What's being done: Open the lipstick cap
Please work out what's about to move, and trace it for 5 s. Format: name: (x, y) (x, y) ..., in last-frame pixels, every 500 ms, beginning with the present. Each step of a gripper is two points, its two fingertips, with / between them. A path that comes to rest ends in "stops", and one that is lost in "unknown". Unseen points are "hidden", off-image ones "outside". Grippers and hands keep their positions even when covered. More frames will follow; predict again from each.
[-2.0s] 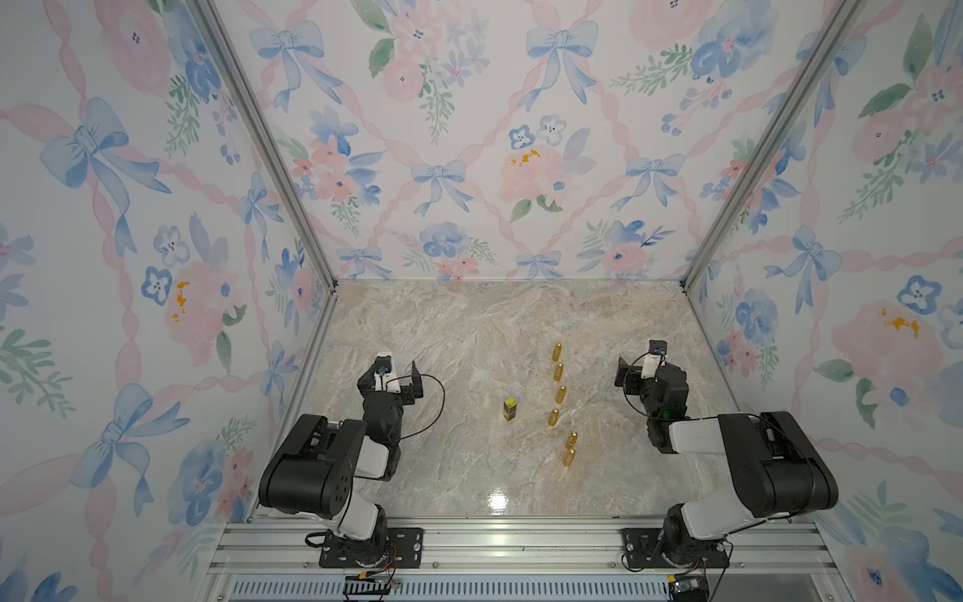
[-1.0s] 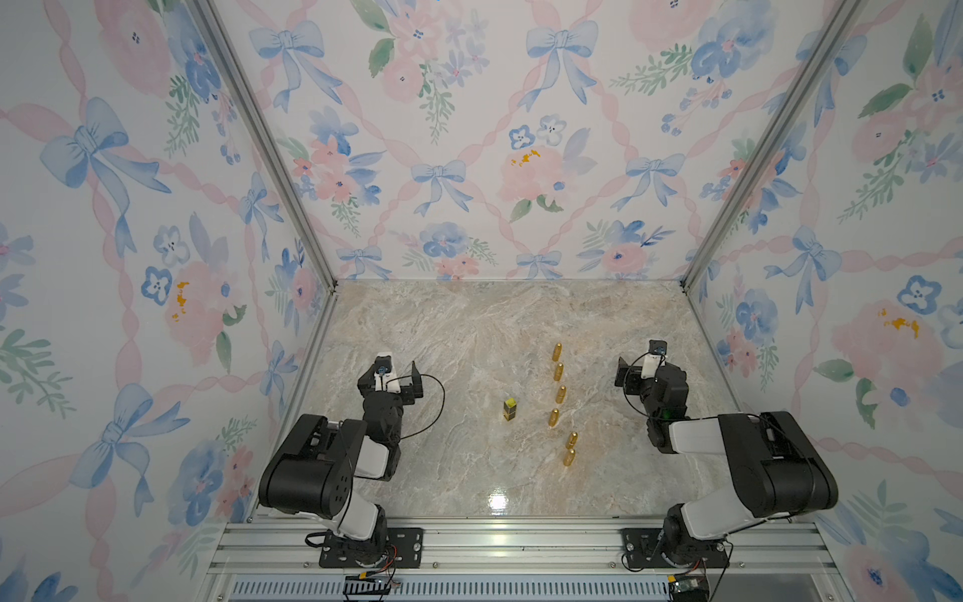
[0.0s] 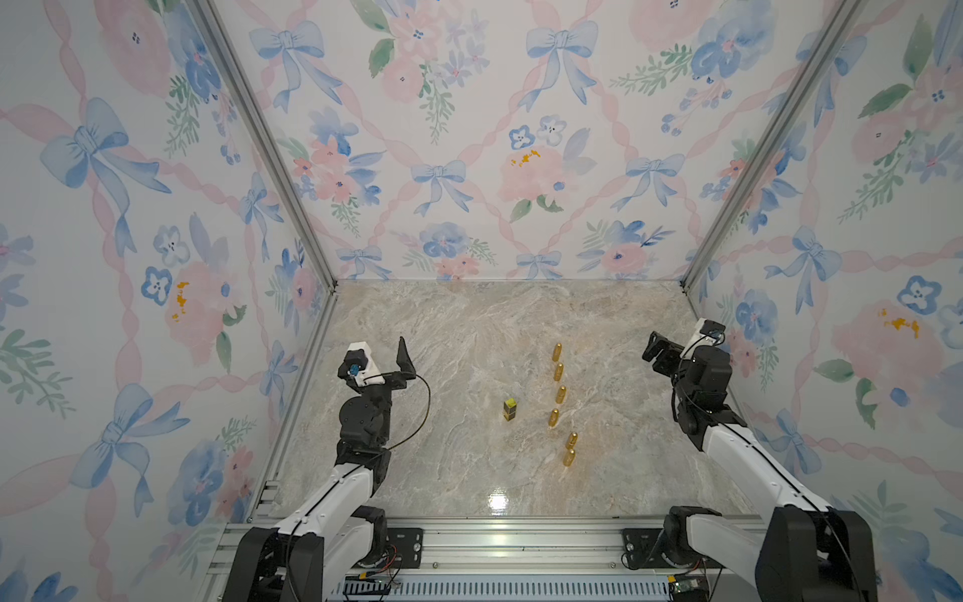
gold lipstick body: (557, 354) (557, 354) (557, 354) (557, 354) (557, 354) (557, 354) (557, 354) (557, 354) (548, 340) (529, 377) (522, 391)
robot's left gripper: (361, 344)/(403, 339) (369, 342)/(406, 333) (411, 347)/(447, 343) (454, 344)/(490, 348) (475, 343)/(511, 352) (480, 346)/(515, 356) (481, 347)/(516, 358) (481, 346)/(516, 358) (472, 355)/(507, 372) (502, 380)/(519, 400) (520, 391)/(527, 402)
robot's right gripper: (654, 334)/(689, 349) (646, 344)/(674, 366) (583, 338)/(619, 346) (548, 345)/(583, 347) (547, 347)/(568, 348) (547, 349)/(561, 349) (552, 348)/(559, 348) (553, 347)/(559, 347) (546, 336)/(552, 336) (528, 372)/(533, 371) (522, 385)/(528, 385)

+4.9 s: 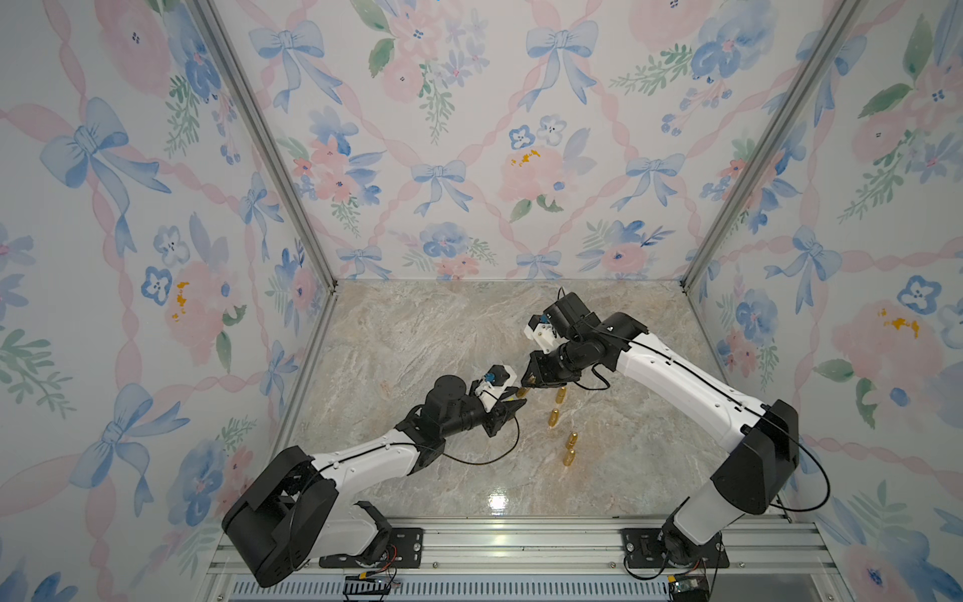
gold lipstick body: (522, 391) (522, 391) (520, 389) (519, 388) (517, 380) (510, 375) (495, 373) (480, 371) (468, 369) stops
robot's left gripper: (518, 391)/(526, 402) (523, 393)/(527, 399) (522, 390)/(526, 395) (519, 386)/(524, 391) (519, 380)/(523, 386) (514, 374)/(519, 379) (492, 388)/(497, 392) (475, 374)/(480, 378) (466, 374)/(472, 377) stops
robot's right gripper: (523, 384)/(528, 384) (523, 387)/(528, 387) (517, 379)/(528, 378) (520, 378)/(526, 378) (521, 370)/(527, 370) (518, 363)/(524, 363) (520, 344)/(525, 344) (513, 353)/(519, 353) (506, 354)/(512, 353) (505, 356)/(511, 355) (499, 359)/(513, 355)

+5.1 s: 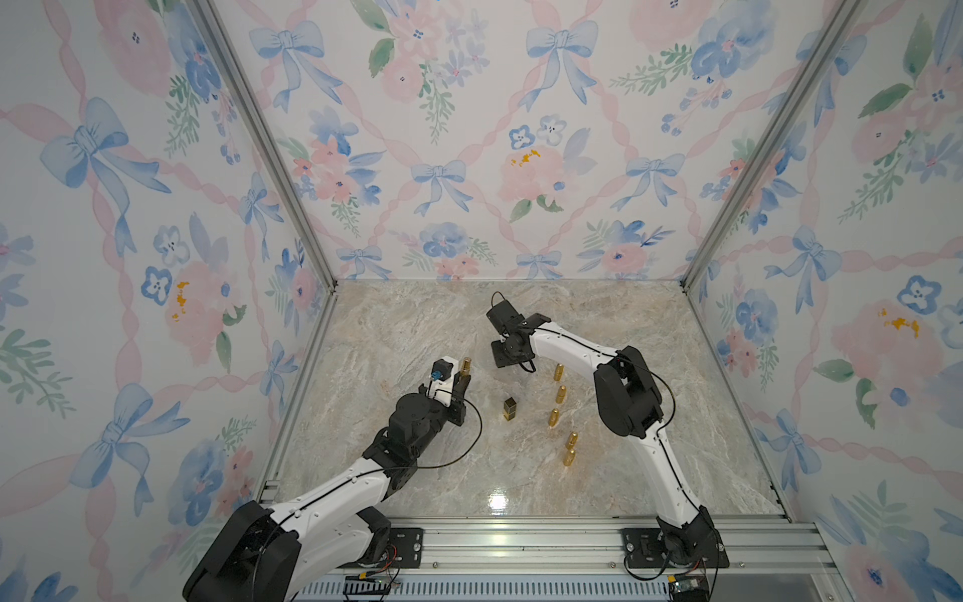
gold lipstick body: (465, 370) (470, 373) (481, 374) (487, 379) (489, 381) (488, 379) (487, 378) hidden hidden hidden hidden
robot's left gripper: (463, 374)/(469, 377) (466, 378)/(472, 381) (479, 381)/(484, 385) (487, 381)/(492, 386) (489, 382)/(495, 387) (488, 382)/(494, 386) (479, 373)/(497, 386) (452, 376)/(485, 391) stops
robot's right gripper: (498, 359)/(513, 355) (505, 346)/(526, 343) (502, 369)/(524, 364) (487, 377)/(505, 374) (484, 380)/(495, 378) (484, 379)/(490, 378) (485, 365)/(491, 364) (486, 359)/(492, 358) stops

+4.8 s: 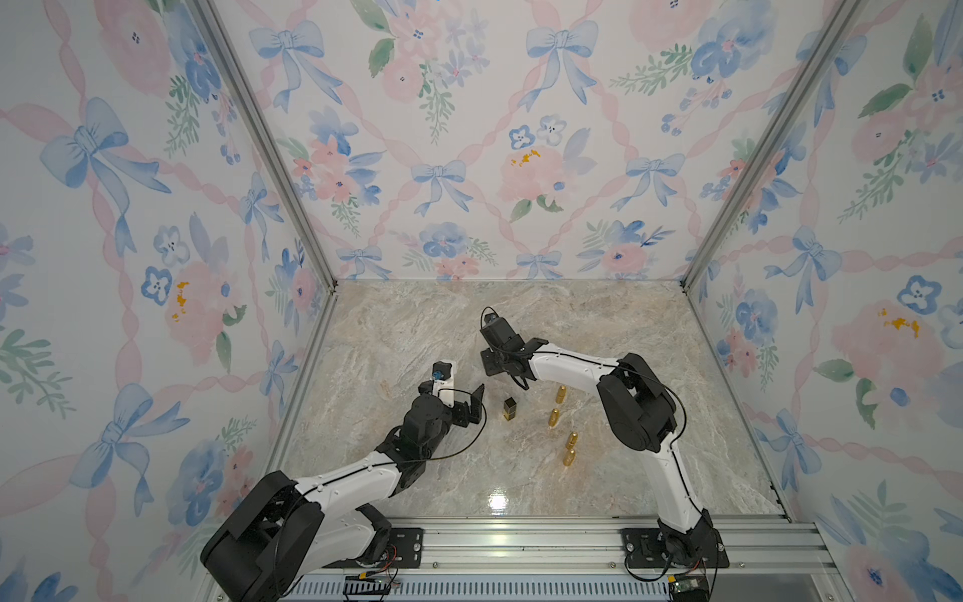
robot's left gripper: (447, 377)/(483, 386) (447, 377)/(483, 386) (445, 376)/(482, 385) (444, 375)/(481, 383) (446, 372)/(482, 382) (469, 370)/(503, 385) (491, 374)/(524, 393) (497, 376)/(528, 396) (497, 376)/(528, 396) (497, 377)/(528, 397) (490, 371)/(523, 391)
robot's right gripper: (490, 357)/(495, 356) (488, 358)/(494, 356) (488, 359)/(495, 357) (486, 360)/(496, 357) (486, 344)/(503, 340) (534, 343)/(556, 341) (554, 362)/(575, 361) (552, 373)/(567, 372) (551, 371)/(561, 370) (553, 370)/(560, 370) (546, 356)/(553, 355)

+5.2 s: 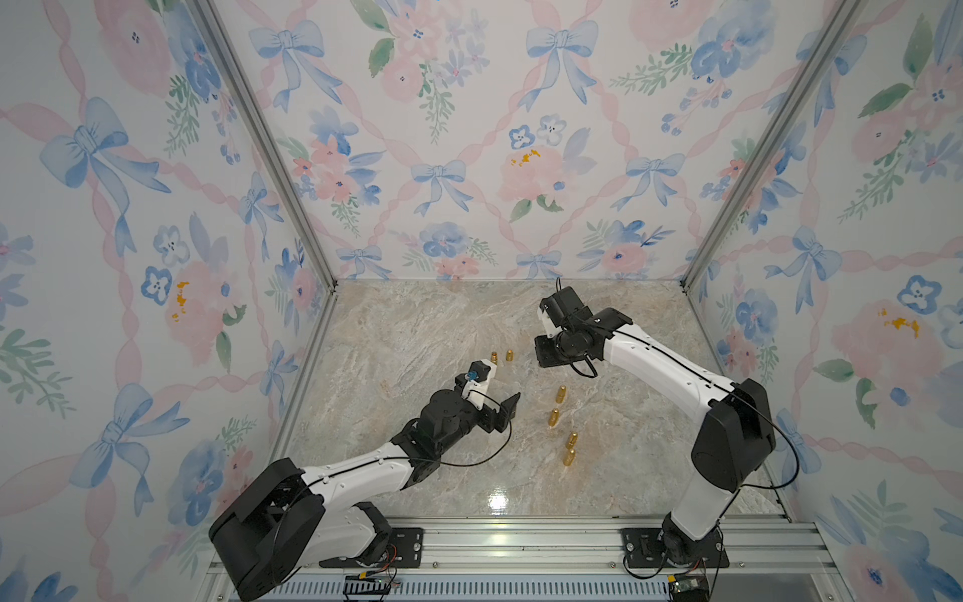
robot's left gripper: (489, 375)/(519, 395) (502, 383)/(522, 404) (513, 388)/(525, 401) (519, 392)/(524, 397) (518, 391)/(523, 396) (518, 389)/(522, 394) (516, 388)/(521, 392) (511, 391)/(516, 396) (510, 384)/(515, 389) (514, 377)/(520, 381) (514, 376)/(519, 381)
robot's right gripper: (538, 357)/(545, 356) (519, 377)/(526, 377) (512, 385)/(517, 385) (511, 387)/(517, 387) (511, 376)/(525, 376) (515, 378)/(522, 378) (517, 375)/(522, 375) (533, 356)/(538, 356) (553, 350)/(559, 350) stops

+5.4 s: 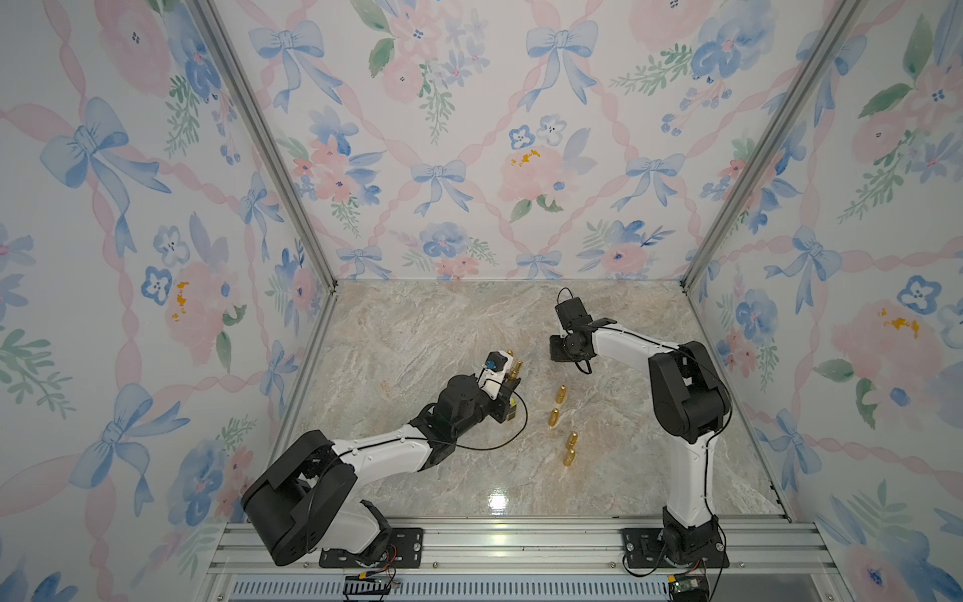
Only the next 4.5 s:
robot's left gripper: (514, 376)/(519, 380) (513, 376)/(518, 380) (511, 382)/(516, 386) (516, 386)/(521, 391) (519, 389)/(524, 394) (521, 388)/(526, 393) (520, 386)/(525, 391) (503, 371)/(530, 393) (490, 366)/(524, 386) (486, 365)/(521, 381)
robot's right gripper: (557, 353)/(564, 353) (554, 350)/(571, 350) (560, 343)/(581, 343) (533, 379)/(551, 376) (515, 382)/(527, 381) (514, 384)/(520, 383) (515, 382)/(520, 382) (528, 359)/(533, 359) (540, 358)/(546, 358) (544, 352)/(550, 351)

